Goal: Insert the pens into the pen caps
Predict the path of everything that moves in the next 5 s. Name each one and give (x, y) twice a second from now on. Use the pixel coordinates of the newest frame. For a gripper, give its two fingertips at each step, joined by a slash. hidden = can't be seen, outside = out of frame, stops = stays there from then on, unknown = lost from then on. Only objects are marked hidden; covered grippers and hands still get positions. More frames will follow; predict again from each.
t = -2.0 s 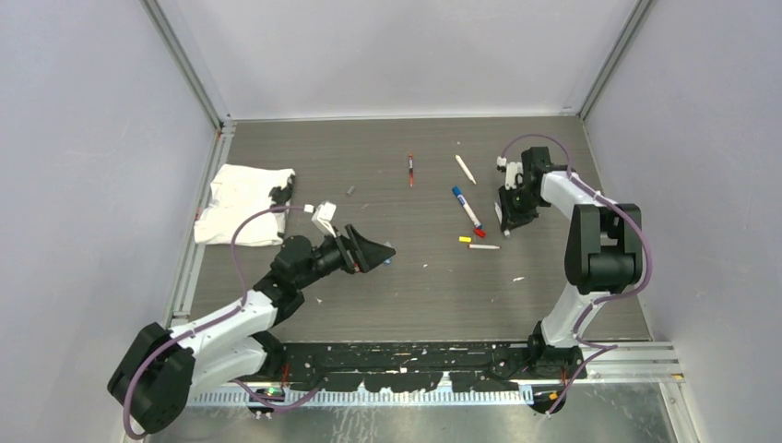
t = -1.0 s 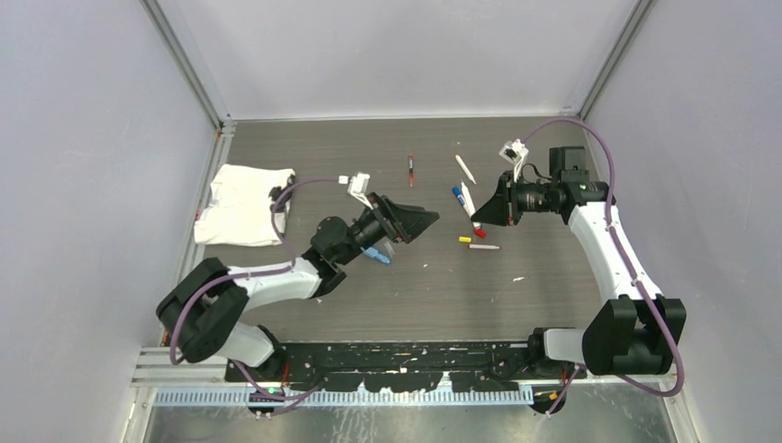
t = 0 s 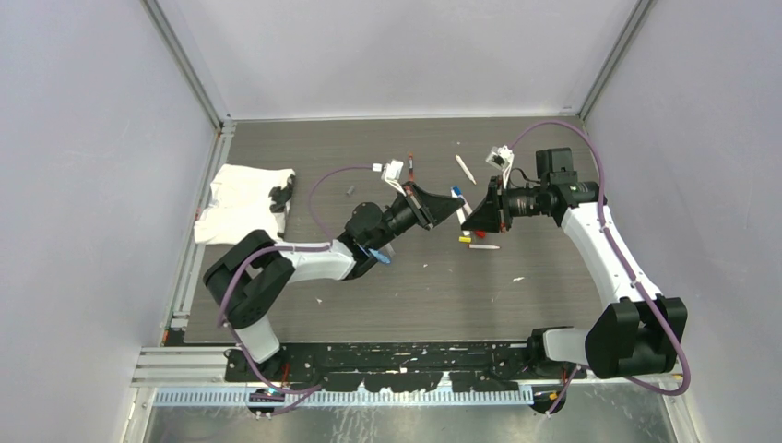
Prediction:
robot's left gripper: (462, 200)/(463, 200) (457, 207)/(458, 207) (449, 200)/(450, 201) (429, 206)/(438, 208) (360, 186)/(388, 191) (344, 181)/(373, 189) (345, 183)/(360, 188) (347, 186)/(358, 190) (349, 190)/(355, 192) stops
robot's right gripper: (461, 226)/(462, 224) (449, 228)/(452, 223) (440, 227)/(441, 225) (444, 227)/(444, 225) (453, 236)/(454, 233) (458, 238)/(459, 235) stops

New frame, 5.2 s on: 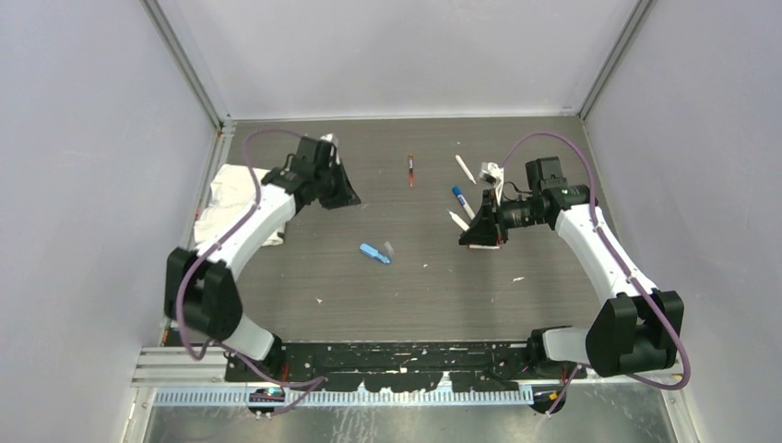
white marker pen: (466, 226) (456, 240) (443, 243) (457, 228) (457, 229) (457, 229) (457, 229) (457, 229) (457, 231) (454, 232) (446, 231)
translucent gray pen cap: (359, 203) (382, 218) (399, 213) (402, 249) hidden hidden hidden hidden hidden (399, 235) (411, 215)
robot's left gripper: (355, 202)/(357, 201) (380, 216)/(380, 215) (397, 210)/(397, 209) (401, 245)/(402, 244) (353, 261)/(355, 261) (339, 283)/(341, 283) (337, 284)/(343, 285) (339, 287)/(344, 287) (357, 276)/(359, 276) (393, 233)/(395, 233) (408, 212)/(409, 211)
robot's right gripper: (459, 240)/(460, 237) (450, 254)/(450, 251) (439, 258)/(439, 255) (453, 243)/(454, 240) (453, 243)/(454, 240) (453, 243)/(454, 240) (453, 243)/(454, 240) (453, 243)/(454, 240) (452, 246)/(453, 243) (449, 247)/(449, 244) (439, 247)/(440, 245)

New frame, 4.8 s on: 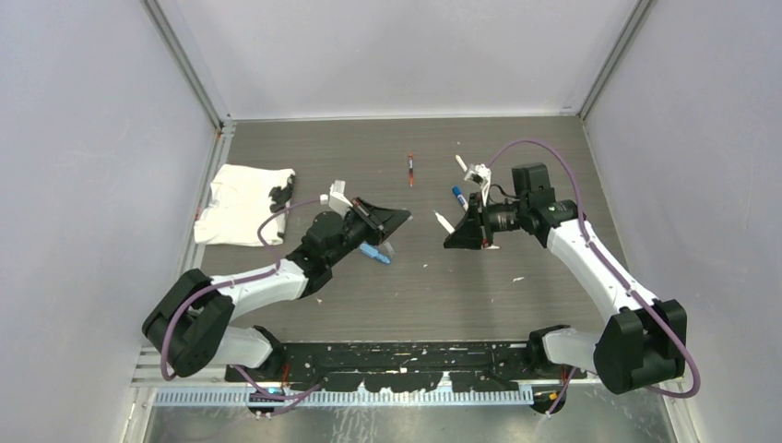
translucent gray pen cap: (409, 217) (414, 213) (417, 213) (419, 215) (420, 214) (419, 214) (420, 214) (421, 214) (422, 215) (425, 214) (432, 211)
robot's left gripper: (407, 214)/(408, 213) (412, 211)/(412, 210) (414, 211)/(414, 210) (417, 214)/(418, 213) (418, 211)/(419, 210) (417, 211)/(417, 210) (417, 212)/(417, 211) (418, 212)/(419, 211) (421, 216)/(421, 214) (426, 215)/(426, 214) (432, 212)/(434, 212)

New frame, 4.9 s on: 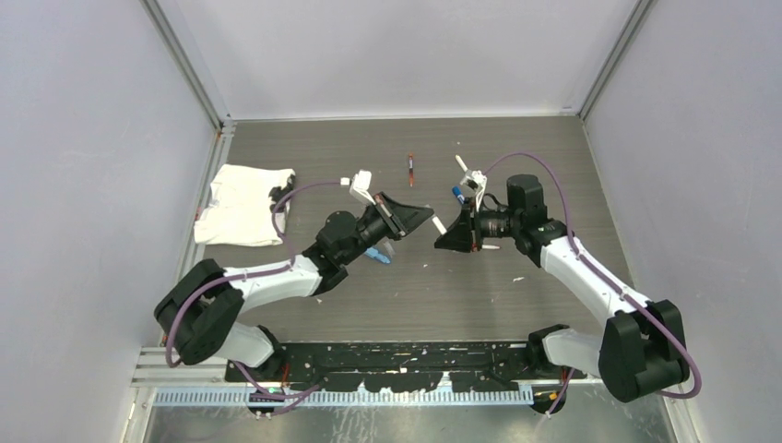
white marker pen: (444, 231) (445, 226) (446, 230) (449, 243) (450, 246) (449, 245) (449, 244) (447, 243) (447, 245) (449, 254) (453, 256)
translucent gray pen cap: (431, 212) (432, 206) (431, 213) (434, 227) (435, 230) (435, 229) (435, 228) (436, 224) (439, 224) (438, 234) (442, 236)
robot's left gripper: (432, 213)/(433, 212) (435, 230)/(440, 232) (406, 228)/(423, 246) (414, 206)/(431, 221) (427, 206)/(436, 212) (432, 212)/(440, 218) (439, 218)/(441, 220) (440, 215)/(441, 216) (450, 217)/(451, 217) (445, 230)/(447, 231) (454, 227)/(455, 227)
robot's right gripper: (436, 242)/(437, 240) (434, 238)/(434, 234) (436, 243)/(435, 239) (442, 257)/(441, 253) (442, 259)/(441, 255) (442, 259)/(441, 255) (442, 259)/(441, 255) (439, 253)/(438, 250) (437, 260)/(437, 257) (441, 265)/(442, 263) (444, 265)/(444, 263)

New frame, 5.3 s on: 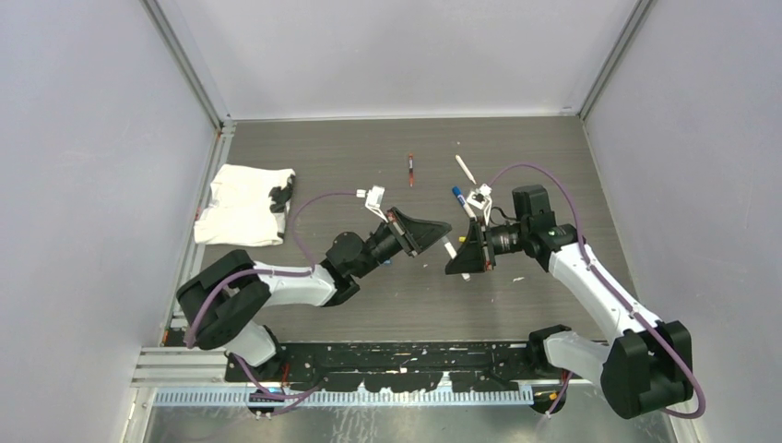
white marker pen: (455, 257) (473, 268) (466, 258) (459, 248) (458, 235) (457, 222) (457, 218) (458, 215) (451, 216) (444, 217) (444, 218)
translucent gray pen cap: (444, 237) (452, 256) (445, 248) (437, 241) (438, 222) (440, 202) (442, 197) (444, 195) (441, 196) stops
robot's left gripper: (451, 231)/(452, 231) (458, 252)/(458, 252) (446, 249)/(447, 249) (431, 242)/(436, 241) (418, 243)/(424, 246) (449, 251)/(458, 255) (467, 234)/(475, 238) (475, 229)/(475, 230) (462, 239)/(464, 240) (452, 233)/(454, 234) (452, 236)/(454, 237)
robot's right gripper: (445, 266)/(445, 264) (447, 266)/(448, 264) (440, 263)/(440, 260) (435, 252)/(436, 249) (431, 236)/(432, 234) (434, 211)/(436, 210) (436, 204)/(438, 203) (437, 203)/(438, 202) (437, 212)/(438, 210) (435, 221)/(436, 215) (433, 225)/(434, 220)

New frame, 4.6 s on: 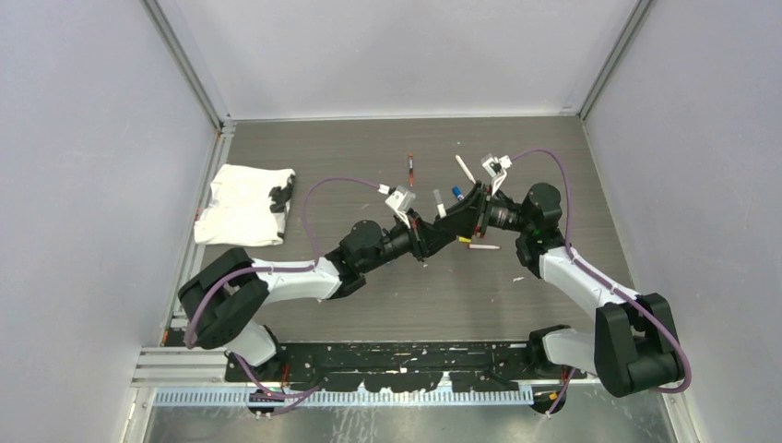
white marker pen: (444, 217) (444, 218) (445, 218) (445, 218) (446, 218) (447, 217) (447, 217) (450, 229) stops
translucent gray pen cap: (437, 197) (440, 200) (441, 199) (442, 198) (443, 197) (444, 195) (445, 194) (444, 208) stops
robot's left gripper: (452, 233)/(454, 234) (452, 236)/(453, 238) (450, 235)/(455, 240) (453, 235)/(456, 239) (452, 240)/(453, 241) (452, 239)/(454, 241) (424, 246)/(437, 262) (402, 201)/(422, 219) (433, 198)/(445, 201) (444, 199)/(451, 203) (451, 202)/(456, 205)
robot's right gripper: (434, 223)/(435, 217) (433, 225)/(434, 221) (433, 225)/(433, 221) (433, 221)/(433, 218) (433, 225)/(433, 222) (433, 228)/(433, 225) (434, 226)/(434, 223) (438, 240)/(438, 237) stops

